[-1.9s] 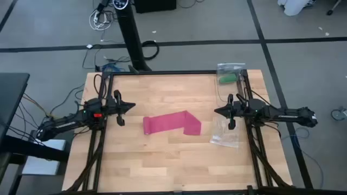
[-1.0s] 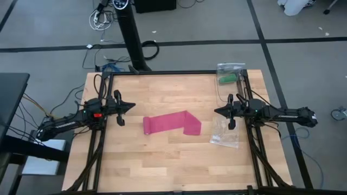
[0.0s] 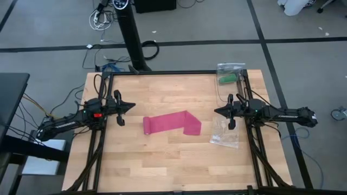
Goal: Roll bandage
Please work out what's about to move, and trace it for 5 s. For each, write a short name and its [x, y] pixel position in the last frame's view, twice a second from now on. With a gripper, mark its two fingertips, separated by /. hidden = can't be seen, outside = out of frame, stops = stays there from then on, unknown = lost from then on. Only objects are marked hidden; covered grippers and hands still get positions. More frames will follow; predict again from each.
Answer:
robot's right gripper: [214, 111]/[214, 110] [218, 107]/[218, 107] [212, 122]/[211, 120] [197, 133]/[197, 131] [193, 137]/[193, 134] [191, 135]/[191, 132] [193, 135]/[193, 133] stops

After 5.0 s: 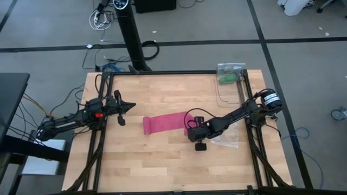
pink bandage: [172, 122] [171, 122] [172, 119] [174, 118] [176, 118] stops
robot's left gripper: [136, 105]/[136, 105] [136, 105]/[136, 105] [136, 105]/[136, 105] [136, 103]/[136, 105] [136, 106]/[136, 109] [136, 118]/[135, 121] [138, 128]/[138, 130] [142, 125]/[142, 126] [149, 127]/[149, 128] [158, 124]/[158, 124] [149, 133]/[149, 133]
robot's right gripper: [194, 135]/[194, 134] [193, 121]/[193, 121] [199, 105]/[199, 104] [209, 104]/[209, 104] [208, 107]/[211, 102] [201, 111]/[204, 104] [193, 111]/[196, 104] [191, 109]/[192, 106] [190, 110]/[190, 109] stops

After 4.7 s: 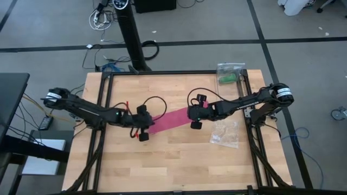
robot's left gripper: [155, 125]/[155, 125] [150, 133]/[150, 133] [156, 129]/[156, 129] [160, 124]/[160, 124] [155, 126]/[155, 126] [147, 128]/[147, 128] [147, 132]/[148, 133] [151, 129]/[154, 133] [151, 125]/[155, 128] [151, 119]/[152, 121] [151, 114]/[151, 114]
robot's right gripper: [190, 110]/[190, 110] [190, 112]/[190, 111] [190, 112]/[190, 111] [189, 114]/[189, 114] [167, 125]/[167, 125] [156, 121]/[156, 121] [164, 119]/[164, 119] [163, 119]/[163, 119] [162, 119]/[162, 119] [161, 120]/[161, 120] [166, 115]/[166, 113]

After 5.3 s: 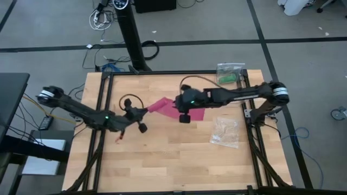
pink bandage: [176, 110] [173, 110] [171, 111] [171, 111] [171, 111] [172, 111] [172, 111] [172, 108] [166, 113] stops
robot's left gripper: [150, 109]/[150, 109] [148, 108]/[148, 109] [149, 109]/[149, 109] [150, 107]/[150, 107] [153, 107]/[153, 108] [153, 107]/[153, 107] [151, 105]/[152, 107] [148, 107]/[148, 113] [148, 108]/[149, 114] [149, 107]/[150, 113] [156, 107]/[157, 113]

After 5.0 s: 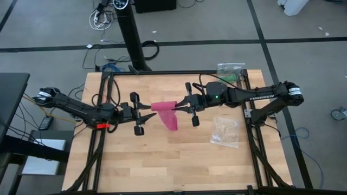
pink bandage: [166, 113] [166, 114] [166, 101] [162, 95] [165, 98] [164, 101] [165, 104] [166, 107] [168, 109] [166, 105] [169, 103]
robot's left gripper: [156, 107]/[157, 113] [157, 111]/[157, 112] [153, 97]/[153, 98] [153, 93]/[153, 94] [152, 94]/[152, 95] [150, 92]/[151, 93] [148, 88]/[148, 88] [149, 84]/[149, 85] [149, 90]/[149, 91] [149, 93]/[150, 93] [161, 99]/[161, 99]
robot's right gripper: [172, 109]/[172, 108] [172, 109]/[172, 108] [181, 107]/[181, 100] [182, 115]/[182, 108] [178, 109]/[178, 102] [173, 119]/[171, 114] [170, 126]/[170, 125] [174, 141]/[174, 141] [176, 138]/[176, 138] [169, 126]/[169, 126] [166, 113]/[166, 113]

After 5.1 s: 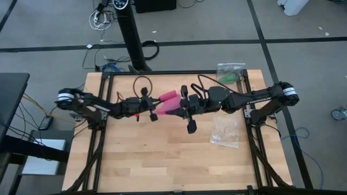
pink bandage: [170, 103] [173, 100] [177, 98] [178, 96] [180, 102] [180, 103] [179, 121] [170, 118] [164, 106] [163, 105] [162, 102]
robot's left gripper: [163, 100]/[164, 100] [171, 110]/[171, 110] [174, 120]/[174, 121] [173, 119]/[174, 120] [177, 128]/[177, 129] [178, 130]/[178, 131] [176, 129]/[176, 130] [161, 112]/[161, 113] [154, 105]/[154, 106] [152, 103]/[152, 104] [147, 93]/[147, 94]
robot's right gripper: [166, 112]/[166, 112] [165, 94]/[165, 94] [168, 73]/[168, 73] [167, 71]/[167, 71] [166, 76]/[167, 75] [165, 85]/[167, 79] [172, 92]/[173, 84] [187, 104]/[186, 96] [178, 116]/[176, 106] [167, 116]/[167, 108] [167, 124]/[167, 124]

